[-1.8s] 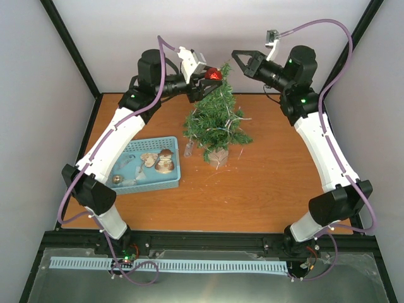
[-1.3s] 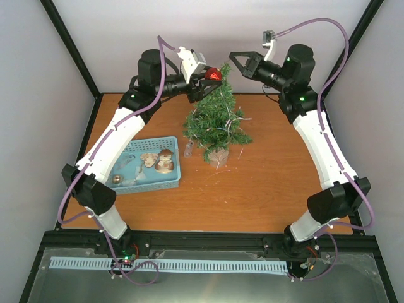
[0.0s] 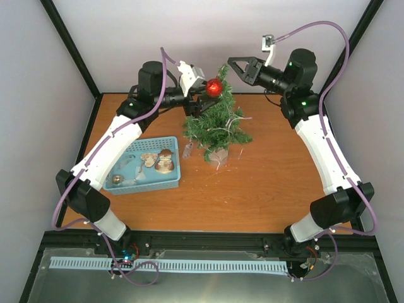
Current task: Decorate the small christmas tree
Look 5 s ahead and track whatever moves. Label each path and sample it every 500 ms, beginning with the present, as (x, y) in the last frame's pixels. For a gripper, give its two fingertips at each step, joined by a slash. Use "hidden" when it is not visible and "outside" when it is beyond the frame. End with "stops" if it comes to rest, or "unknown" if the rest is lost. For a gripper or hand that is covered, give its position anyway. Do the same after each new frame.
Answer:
wooden snowman ornament: (165, 162) (165, 162) (165, 162) (165, 162) (165, 162) (165, 159) (166, 152) (168, 145) (169, 139) (166, 137) (163, 137)
robot's left gripper: (212, 86)/(218, 101) (204, 91)/(213, 108) (174, 102)/(191, 116) (149, 142)/(157, 142) (157, 155)/(166, 153) (162, 158)/(166, 157) (162, 142)/(162, 142) (161, 131)/(161, 131) (165, 134)/(165, 134) (160, 133)/(160, 133) (158, 134)/(158, 134)
robot's right gripper: (229, 61)/(231, 61) (229, 62)/(237, 63) (248, 82)/(266, 81) (261, 103)/(277, 102) (260, 106)/(277, 104) (260, 106)/(276, 104) (253, 110)/(267, 107) (250, 117)/(263, 114) (253, 129)/(266, 125) (252, 158)/(255, 158) (228, 172)/(228, 172)

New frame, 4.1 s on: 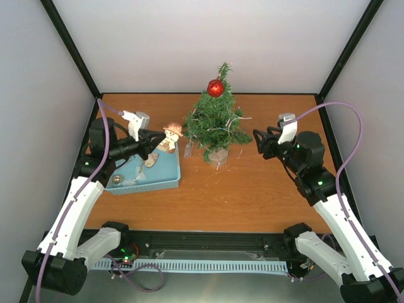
red ball ornament: (216, 88) (216, 88) (216, 88) (216, 88) (217, 88) (220, 86) (221, 85) (222, 83) stops
wooden snowman ornament: (169, 138) (165, 137) (163, 138) (163, 139) (163, 140) (164, 140) (167, 141) (170, 143) (175, 142) (179, 141) (182, 127)
clear battery box of string lights: (189, 149) (189, 149) (189, 149) (189, 149) (189, 149) (190, 151) (193, 156) (196, 160) stops
robot's left gripper: (164, 135)/(164, 135) (160, 133)/(160, 133) (158, 135)/(158, 135) (158, 137)/(158, 137) (158, 136)/(158, 136) (158, 136)/(158, 136) (164, 139)/(164, 139) (165, 139)/(165, 139) (168, 137)/(169, 138) (172, 139)/(172, 140) (174, 115)/(174, 115)
robot's right gripper: (254, 131)/(267, 128) (249, 163)/(251, 163) (224, 172)/(225, 172) (213, 170)/(213, 171) (207, 162)/(207, 162) (216, 161)/(217, 161) (230, 153)/(230, 153) (225, 157)/(226, 157) (219, 159)/(219, 159) (232, 150)/(232, 150) (241, 147)/(247, 149)

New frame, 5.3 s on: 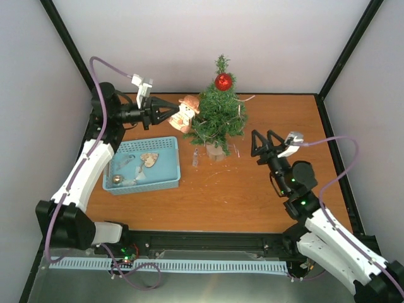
wooden snowman ornament: (185, 114) (188, 111) (190, 106) (191, 106) (193, 108) stops
robot's left gripper: (178, 108)/(178, 108) (181, 103)/(181, 104) (183, 99)/(183, 99) (185, 100)/(185, 101) (186, 101)/(186, 101) (186, 103)/(186, 103) (188, 105)/(188, 106) (189, 106)/(189, 106) (190, 100)/(190, 100) (190, 106)/(190, 106) (186, 105)/(186, 105)
robot's right gripper: (253, 131)/(268, 131) (250, 135)/(271, 134) (251, 136)/(273, 135) (251, 137)/(273, 136) (251, 137)/(272, 136) (246, 131)/(264, 128) (246, 130)/(264, 127) (245, 131)/(263, 127) (245, 131)/(262, 128) (241, 125)/(255, 121) (238, 124)/(251, 120)

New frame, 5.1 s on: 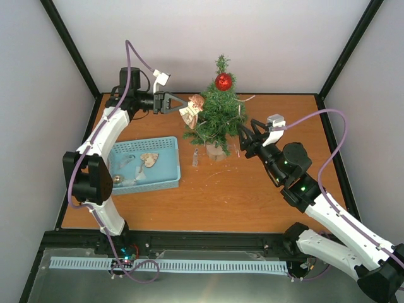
robot's left gripper: (186, 104)/(186, 104) (185, 103)/(185, 103) (183, 103)/(183, 103) (182, 102)/(182, 102) (184, 99)/(183, 99) (182, 98)/(182, 98) (184, 99)/(184, 99) (187, 103)/(187, 103) (188, 105)/(187, 106) (183, 96)/(186, 101) (155, 105)/(172, 107)
robot's right gripper: (238, 124)/(251, 120) (238, 124)/(251, 121) (238, 124)/(251, 121) (238, 125)/(251, 121) (236, 125)/(248, 121) (221, 111)/(230, 108) (219, 110)/(228, 107) (219, 110)/(229, 107) (219, 110)/(229, 107) (222, 118)/(238, 112) (235, 140)/(259, 135)

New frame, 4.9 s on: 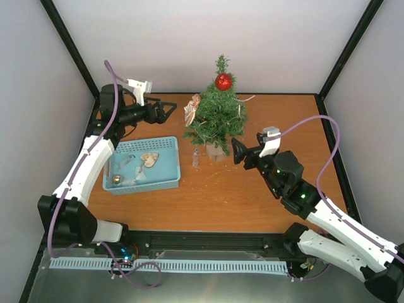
wooden heart ornament: (150, 159) (150, 159) (150, 159) (150, 158) (157, 153) (166, 146) (173, 147) (176, 151) (177, 153) stops
robot's left gripper: (159, 101)/(175, 105) (142, 144)/(154, 139) (138, 158)/(147, 153) (145, 159)/(146, 158) (143, 144)/(144, 144) (156, 134)/(156, 134) (170, 139)/(170, 139) (174, 142)/(174, 142) stops
robot's right gripper: (233, 139)/(257, 134) (236, 145)/(260, 139) (234, 146)/(259, 139) (232, 148)/(255, 142) (234, 156)/(250, 155) (229, 158)/(240, 155) (223, 161)/(230, 152) (188, 166)/(195, 150) (173, 172)/(183, 150) (175, 166)/(185, 148) (176, 158)/(181, 152)

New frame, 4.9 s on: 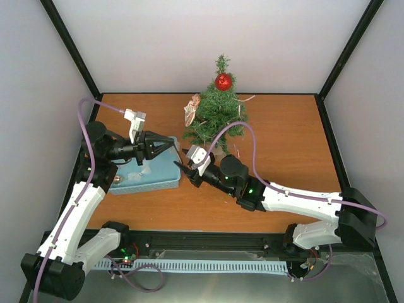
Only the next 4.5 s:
wooden heart ornament: (178, 153) (186, 144) (190, 138) (188, 139) (187, 139) (192, 138) (198, 135) (194, 140) (191, 143) (192, 146)
robot's left gripper: (174, 142)/(174, 142) (172, 128)/(174, 137) (178, 139)/(179, 147) (185, 141)/(185, 146) (182, 136)/(183, 136) (178, 131)/(181, 135) (172, 131)/(177, 137) (179, 139)/(180, 138) (182, 138)/(182, 138) (183, 142)/(184, 142)
robot's right gripper: (175, 162)/(182, 151) (192, 146)/(193, 145) (192, 142)/(193, 141) (189, 141)/(190, 140) (189, 142)/(190, 142) (197, 145)/(198, 144) (199, 137)/(200, 136) (196, 141)/(196, 141) (190, 143)/(190, 142) (194, 168)/(200, 148)

